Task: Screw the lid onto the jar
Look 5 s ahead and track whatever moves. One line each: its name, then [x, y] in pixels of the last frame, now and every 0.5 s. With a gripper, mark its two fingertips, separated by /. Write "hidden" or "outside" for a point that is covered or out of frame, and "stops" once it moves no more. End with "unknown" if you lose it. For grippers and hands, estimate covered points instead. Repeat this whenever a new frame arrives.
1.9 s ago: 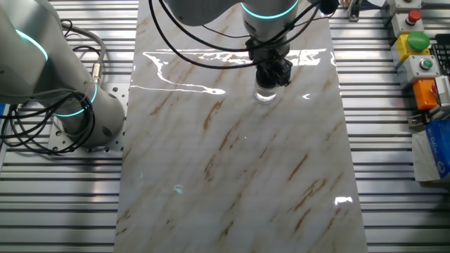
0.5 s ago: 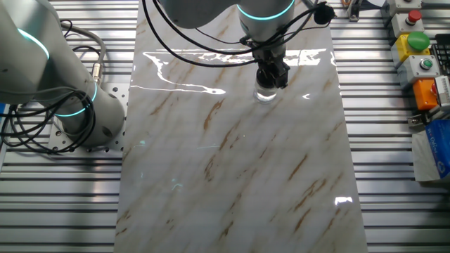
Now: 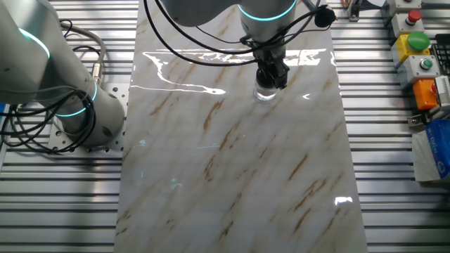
gripper: [263, 67]/[276, 85] [263, 67]/[276, 85] [262, 68]/[276, 85] [259, 63]/[280, 87] [259, 63]/[281, 86] [258, 63]/[281, 87] [258, 63]/[281, 87] [258, 63]/[281, 87] [257, 63]/[282, 85] [256, 67]/[282, 79] [255, 67]/[283, 76]

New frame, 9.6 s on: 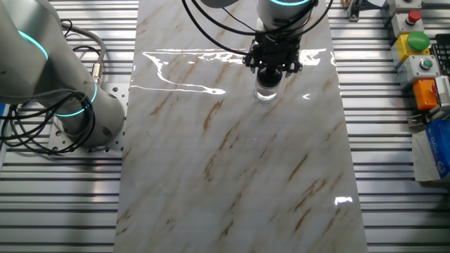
gripper: [256, 71]/[286, 75] [256, 71]/[286, 75] [256, 71]/[285, 75] [259, 71]/[282, 75] [259, 71]/[282, 76] [260, 70]/[282, 76] [260, 70]/[282, 77] [261, 69]/[281, 78] [262, 68]/[280, 80] stops

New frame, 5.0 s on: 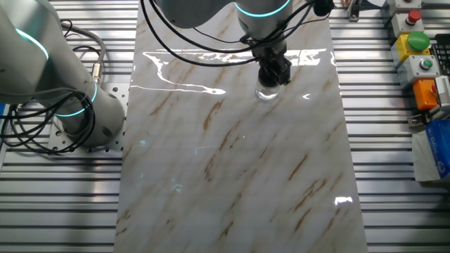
gripper: [264, 65]/[279, 81] [265, 65]/[278, 82] [265, 65]/[277, 83] [264, 66]/[278, 83] [264, 66]/[278, 82] [262, 66]/[279, 84] [262, 67]/[281, 86] [258, 63]/[284, 87] [256, 58]/[285, 80] [254, 55]/[284, 78] [255, 48]/[285, 69]

